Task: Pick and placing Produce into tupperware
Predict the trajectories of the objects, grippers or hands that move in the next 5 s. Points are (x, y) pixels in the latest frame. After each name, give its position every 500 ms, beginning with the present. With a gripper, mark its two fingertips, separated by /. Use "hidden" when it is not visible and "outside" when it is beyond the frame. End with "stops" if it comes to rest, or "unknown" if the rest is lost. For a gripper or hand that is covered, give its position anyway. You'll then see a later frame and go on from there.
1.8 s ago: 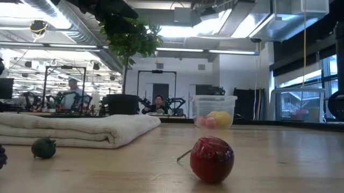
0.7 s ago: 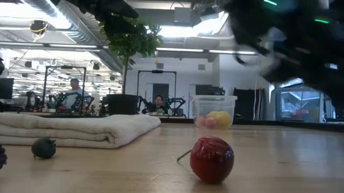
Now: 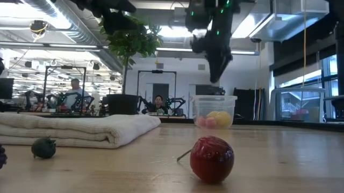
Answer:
dark blueberry: (214, 79) (203, 114) (202, 116) (202, 119) stops
robot's right gripper: (213, 81)/(215, 82) (213, 100)/(215, 99) (245, 77)/(244, 79) (331, 81)/(321, 84) outside outside outside outside outside outside outside

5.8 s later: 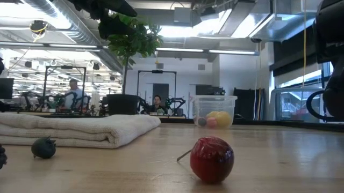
robot's right gripper: outside outside outside outside outside outside (314, 102)/(310, 101) (210, 74)/(210, 74) (208, 97)/(209, 97) (208, 103)/(211, 103) (197, 77)/(203, 80)

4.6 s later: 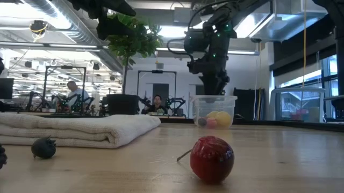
red cherry with stem: (212, 160) (212, 160) (212, 160) (212, 160) (212, 160) hidden hidden hidden hidden (249, 157) (235, 104)
robot's left gripper: (134, 34)/(135, 16) (134, 33)/(134, 16) (125, 41)/(123, 23) (122, 24)/outside (118, 7)/outside (113, 1)/outside (111, 0)/outside (111, 1)/outside (113, 3)/outside stops
robot's right gripper: (207, 102)/(212, 103) (196, 70)/(202, 73) (186, 8)/(188, 23) outside outside (209, 11)/(188, 50) (187, 153)/(162, 144) outside/(186, 188) outside outside (198, 179)/(195, 177)

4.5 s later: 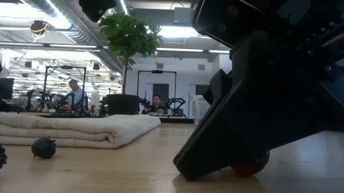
red cherry with stem: (249, 157) (235, 104) (221, 51) (216, 34) hidden hidden hidden hidden hidden hidden hidden
robot's left gripper: (114, 4)/outside (114, 4)/outside (114, 4)/outside (114, 4)/outside (113, 7)/outside (113, 8)/outside (113, 8)/outside outside outside (66, 70)/outside (71, 102)/(11, 67)
robot's right gripper: outside (198, 179)/(195, 177) (180, 73)/(180, 74) (197, 32)/(197, 32) (204, 84)/(205, 85) (209, 99)/(210, 99) (206, 97)/(211, 99) (189, 20)/(189, 35) outside/(237, 15) outside/(251, 19) outside/(252, 19)

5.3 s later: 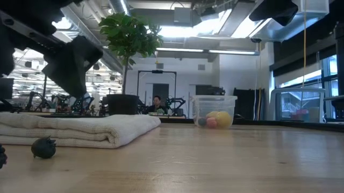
dark blueberry: (44, 148) (44, 148) (44, 148) (44, 148) (62, 86) (136, 25) (197, 44) (205, 87) hidden hidden hidden
robot's left gripper: (77, 96)/(2, 74) (74, 96)/(6, 86) (75, 140)/(10, 150) (64, 152)/(19, 162) (47, 142)/(36, 142) (178, 1)/outside (203, 47)/(204, 46) (207, 95)/(208, 95) (209, 93)/(213, 92) (209, 68)/(217, 64) (170, 7)/outside
robot's right gripper: outside/(252, 19) outside/(251, 19) outside/(252, 20) outside/(252, 20) outside/(252, 20) outside/(252, 19) (248, 8)/(244, 26) (245, 10)/(243, 27) (247, 13)/(244, 30) (248, 15)/(245, 31) (254, 19)/(250, 34)

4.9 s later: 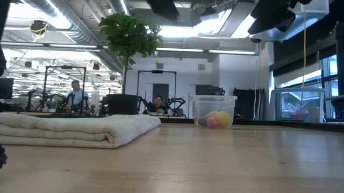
bumpy blackberry: (1, 156) (1, 156) (1, 156) (1, 156) (1, 156) (1, 156) (1, 156) (30, 154) (81, 152) (123, 151) (121, 152)
robot's left gripper: (178, 22)/(179, 17) outside outside (32, 120)/outside (28, 154)/outside (13, 157)/outside outside outside outside outside outside
robot's right gripper: (254, 17)/(250, 33) (255, 20)/(251, 35) (253, 18)/(249, 33) (252, 17)/(248, 32) (252, 16)/(248, 32) (252, 17)/(249, 33) (252, 17)/(249, 33) (253, 18)/(249, 33) (254, 20)/(250, 35) outside/(230, 17) outside/(184, 38)

